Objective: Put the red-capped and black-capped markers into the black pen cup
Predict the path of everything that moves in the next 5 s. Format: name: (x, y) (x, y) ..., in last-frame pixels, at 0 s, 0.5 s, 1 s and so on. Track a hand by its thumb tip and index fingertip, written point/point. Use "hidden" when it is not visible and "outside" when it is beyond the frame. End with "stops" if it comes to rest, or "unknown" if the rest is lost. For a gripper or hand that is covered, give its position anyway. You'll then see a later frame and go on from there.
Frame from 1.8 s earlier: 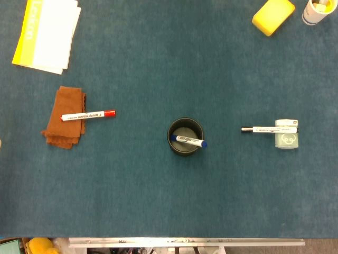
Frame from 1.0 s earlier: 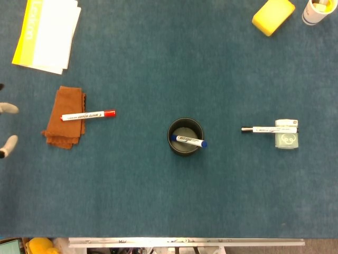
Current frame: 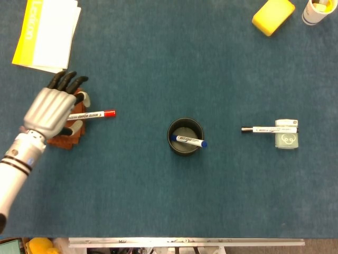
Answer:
red-capped marker: (88, 115) (88, 115) (88, 115) (88, 115) (88, 116) (89, 116) (96, 117) (125, 125) (161, 130) (189, 123) (199, 118)
left robot hand: (81, 122)/(88, 105) (85, 122)/(91, 108) (90, 121)/(95, 109) (95, 120)/(98, 109) (97, 120)/(99, 111) (98, 119)/(100, 112) (105, 120)/(106, 112) (130, 128)/(132, 118) (166, 132)/(167, 121) (194, 126)/(194, 115) (203, 120)/(203, 110)

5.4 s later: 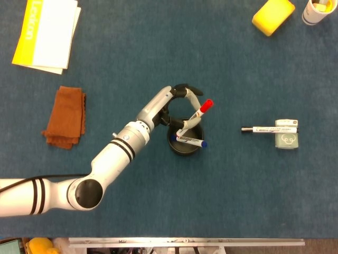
red-capped marker: (194, 118) (191, 128) stops
black-capped marker: (270, 130) (270, 130) (270, 130) (270, 130) (270, 130) (270, 130) (270, 130) (270, 130) (270, 130) (269, 129) (256, 122)
left robot hand: (200, 119)/(199, 110) (181, 124)/(189, 91) (136, 120)/(147, 84) (86, 113)/(94, 80) (54, 117)/(59, 84) (44, 122)/(48, 90) (41, 125)/(44, 94) stops
right robot hand: outside outside outside (297, 131)/(292, 118) (285, 135)/(280, 124) (274, 134)/(270, 124) (264, 133)/(260, 124) (259, 134)/(254, 126) (257, 134)/(253, 127) (256, 134)/(252, 127) (244, 128)/(240, 121)

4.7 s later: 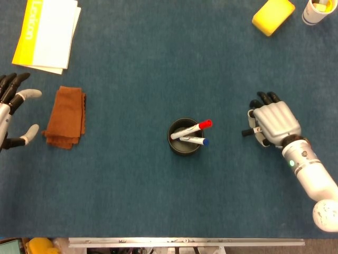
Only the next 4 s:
black-capped marker: (269, 128) (244, 117) (201, 125) (178, 134) (175, 137) (178, 140) (180, 139) stops
left robot hand: (37, 125)/(41, 94) (39, 124)/(43, 93) (39, 124)/(43, 93) (37, 125)/(40, 93) (36, 126)/(39, 95) (36, 126)/(39, 95) (32, 122)/(34, 89) (21, 119)/(21, 87) (11, 119)/(10, 88)
right robot hand: (256, 133)/(252, 127) (234, 123)/(230, 115) (196, 131)/(190, 122) (172, 138)/(167, 130) (167, 140)/(162, 132) (172, 141)/(161, 127) (214, 118)/(203, 103) (283, 105)/(275, 89) (334, 107)/(330, 91)

